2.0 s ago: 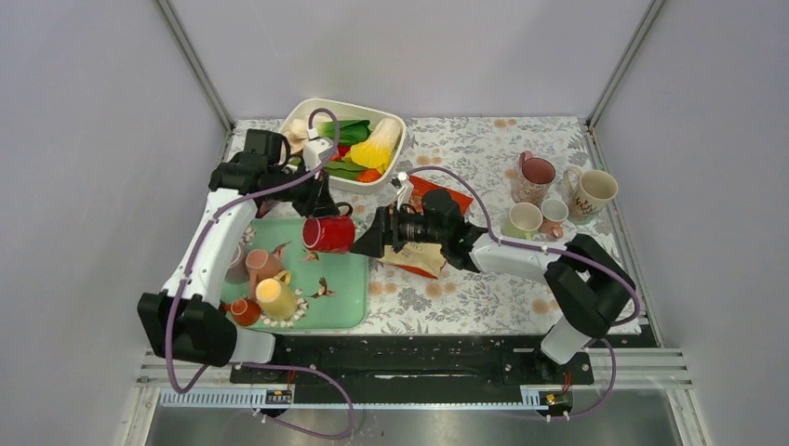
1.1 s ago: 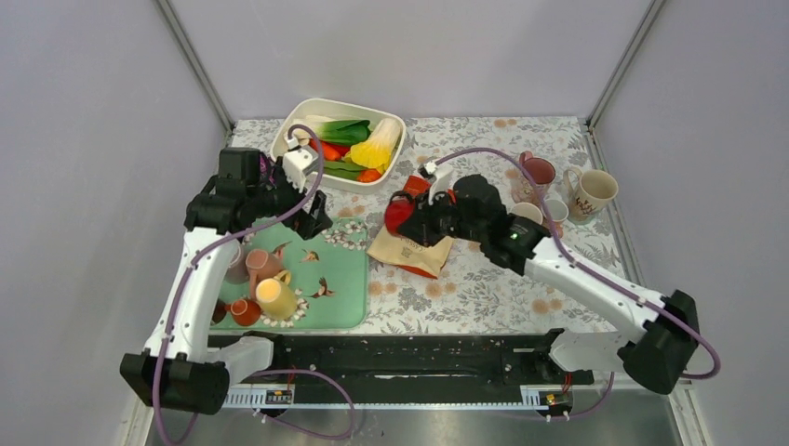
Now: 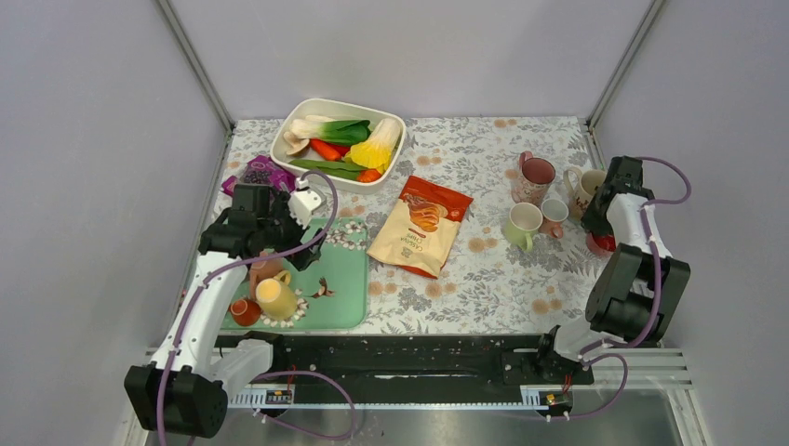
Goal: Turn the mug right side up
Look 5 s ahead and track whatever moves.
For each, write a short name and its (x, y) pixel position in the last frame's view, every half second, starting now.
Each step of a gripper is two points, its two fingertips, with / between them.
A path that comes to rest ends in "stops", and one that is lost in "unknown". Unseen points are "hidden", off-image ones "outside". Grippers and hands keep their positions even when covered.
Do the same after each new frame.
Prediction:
yellow mug: (276, 297) (276, 297) (276, 297) (276, 297) (276, 297) (276, 297) (276, 299) (275, 301) (274, 304) (303, 265) (322, 241)
robot's left gripper: (295, 229)/(319, 254) (294, 245)/(315, 271) (281, 253)/(299, 281) (256, 232)/(282, 253) (274, 237)/(298, 259) (288, 257)/(304, 272) (284, 276)/(294, 286) (284, 282)/(290, 291) (289, 293)/(291, 295) (318, 246)/(320, 249) (332, 208)/(334, 211)
robot's right gripper: (590, 231)/(592, 232) (576, 231)/(585, 236) (579, 199)/(609, 214) (507, 200)/(540, 203) (491, 199)/(523, 199) (491, 198)/(523, 198) (490, 196)/(521, 196) (489, 198)/(520, 197) (488, 199)/(520, 199) (457, 199)/(483, 197) (374, 248)/(389, 241)

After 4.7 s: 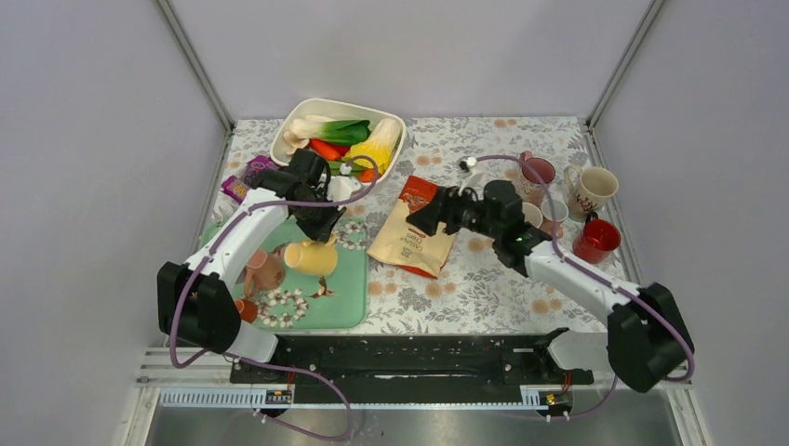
yellow mug: (311, 257) (333, 227) hidden hidden hidden (498, 246) stops
salmon pink mug: (263, 269) (263, 269) (263, 269) (263, 269) (263, 269) (263, 269) (263, 269) (263, 271) (265, 279) (266, 285) (267, 286)
robot's left gripper: (325, 237)/(327, 239) (343, 202)/(345, 205) (349, 207)/(352, 210) (300, 190)/(330, 218) (286, 236)/(310, 265) (272, 248)/(294, 277) (249, 233)/(277, 257) (258, 241)/(278, 256) (280, 266)/(292, 277) (288, 263)/(302, 279) (255, 243)/(280, 260)
robot's right gripper: (407, 218)/(425, 213) (358, 247)/(370, 239) (344, 243)/(344, 242) (428, 211)/(430, 210) (481, 246)/(483, 245) (481, 255)/(487, 252) (473, 249)/(498, 237) stops

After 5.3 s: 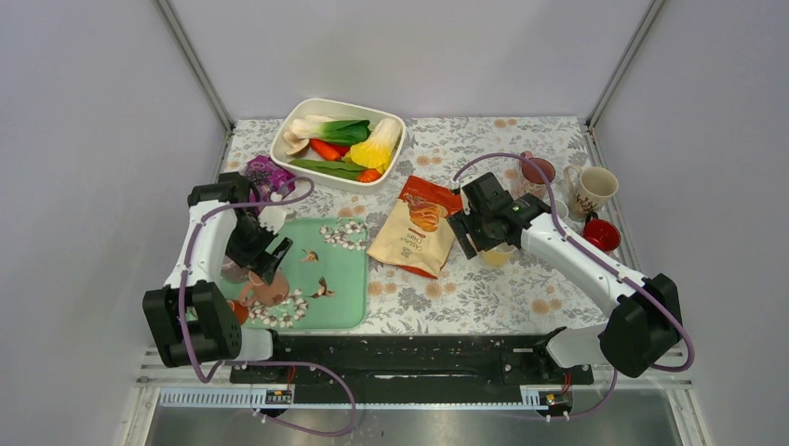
salmon pink mug: (268, 287) (275, 287) (294, 283) (307, 278) (309, 276) (309, 272) (317, 229) (351, 208) (372, 198) hidden (567, 262)
robot's left gripper: (245, 266)/(270, 282) (261, 273)/(276, 284) (299, 260)/(316, 280) (279, 242)/(298, 269) (276, 275)/(287, 294) (285, 278)/(286, 280) (295, 245)/(298, 248) (335, 220)/(337, 224) (353, 215)/(355, 220) (321, 222)/(341, 254) (311, 232)/(333, 262)
robot's right gripper: (467, 250)/(493, 236) (467, 250)/(493, 236) (467, 250)/(493, 236) (467, 251)/(493, 237) (467, 252)/(492, 237) (466, 252)/(492, 237) (444, 240)/(474, 224) (382, 215)/(394, 205) (375, 212)/(375, 212) (467, 189)/(468, 188) (563, 242)/(564, 242)

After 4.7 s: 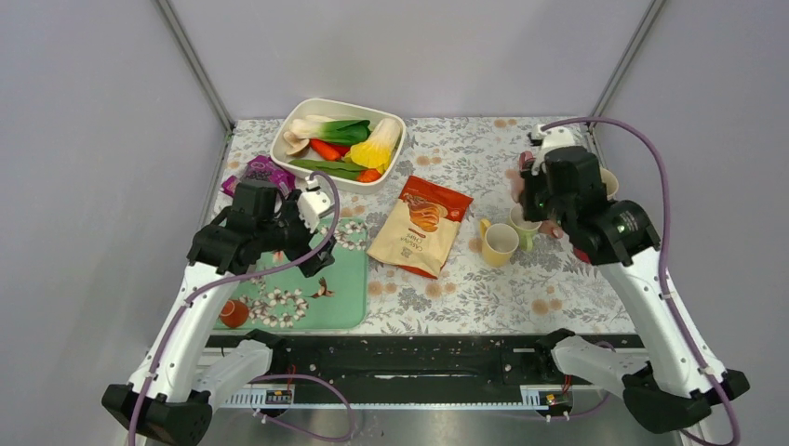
mauve mug with black handle: hidden hidden hidden (234, 261) (234, 261) (245, 268) (263, 280) (263, 280) (263, 280) (278, 269) (295, 257)
robot's left gripper: (313, 229)/(334, 259) (311, 232)/(332, 261) (300, 233)/(321, 263) (255, 225)/(283, 246) (214, 234)/(247, 243) (237, 246)/(263, 252) (284, 252)/(305, 268) (276, 249)/(287, 260) (273, 261)/(283, 270) (283, 267)/(285, 269) (307, 240)/(310, 242)
robot's right gripper: (523, 196)/(524, 196) (554, 256)/(555, 256) (535, 261)/(554, 265) (531, 231)/(567, 236) (477, 265)/(509, 255) (466, 267)/(498, 256) (464, 263)/(496, 252) (463, 263)/(495, 252) (463, 263)/(495, 252) (460, 265)/(491, 253) (398, 273)/(419, 254)

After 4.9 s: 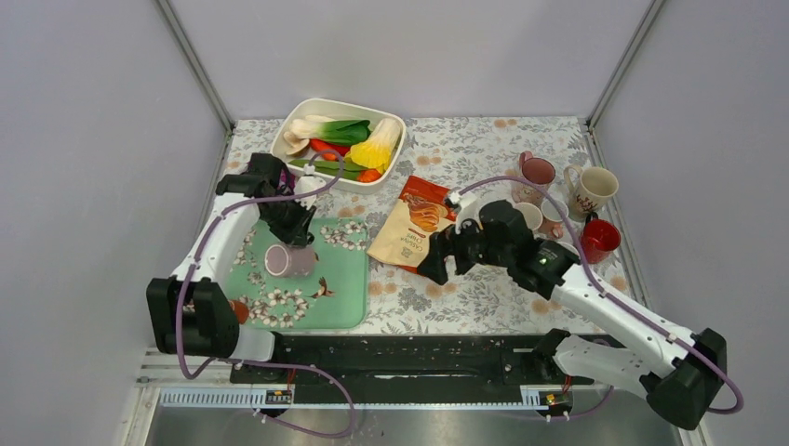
mauve mug with black handle: (291, 260) (311, 246) (332, 233) (384, 235) (489, 290) (501, 296) (510, 299) stops
robot's left gripper: (302, 241)/(305, 244) (319, 213)/(321, 215) (340, 210)/(342, 214) (321, 200)/(342, 228) (283, 218)/(311, 244) (265, 227)/(293, 253) (223, 255)/(254, 276) (165, 294)/(199, 300) (156, 313)/(174, 316) (177, 299)/(189, 302) (225, 263)/(234, 269)
robot's right gripper: (417, 268)/(440, 250) (359, 267)/(376, 251) (331, 248)/(341, 233) (373, 247)/(375, 245) (472, 301)/(475, 299) (488, 310)/(501, 306) (465, 296)/(500, 286) (459, 293)/(492, 280) (458, 290)/(489, 275) stops

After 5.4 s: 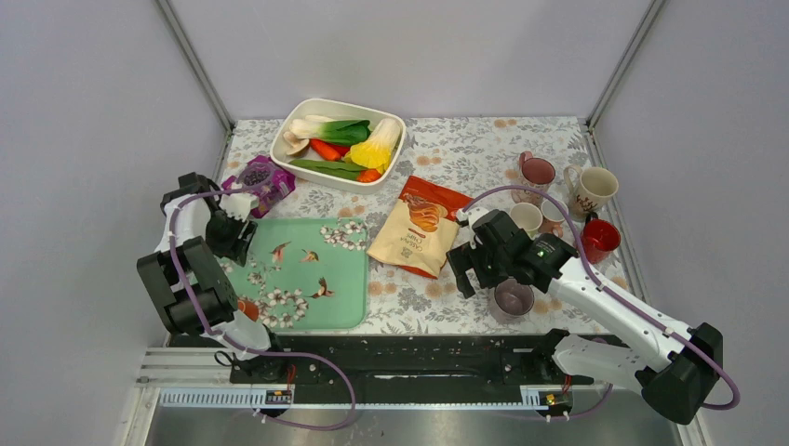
small brown mug: hidden hidden hidden hidden hidden hidden hidden (272, 247) (307, 234) (322, 238) (386, 222)
robot's left gripper: (223, 256)/(244, 264) (209, 292)/(228, 294) (231, 296)/(242, 298) (222, 301)/(234, 304) (214, 299)/(231, 305) (223, 303)/(224, 304) (239, 264)/(241, 264) (289, 223)/(290, 224) (330, 214)/(331, 215) (339, 216)/(341, 218) (297, 207)/(324, 235)
robot's right gripper: (459, 286)/(490, 269) (460, 286)/(491, 269) (462, 284)/(493, 267) (463, 284)/(494, 267) (463, 284)/(494, 267) (463, 284)/(494, 266) (447, 279)/(476, 262) (392, 260)/(412, 242) (334, 246)/(347, 229) (327, 248)/(327, 247) (422, 223)/(424, 222)

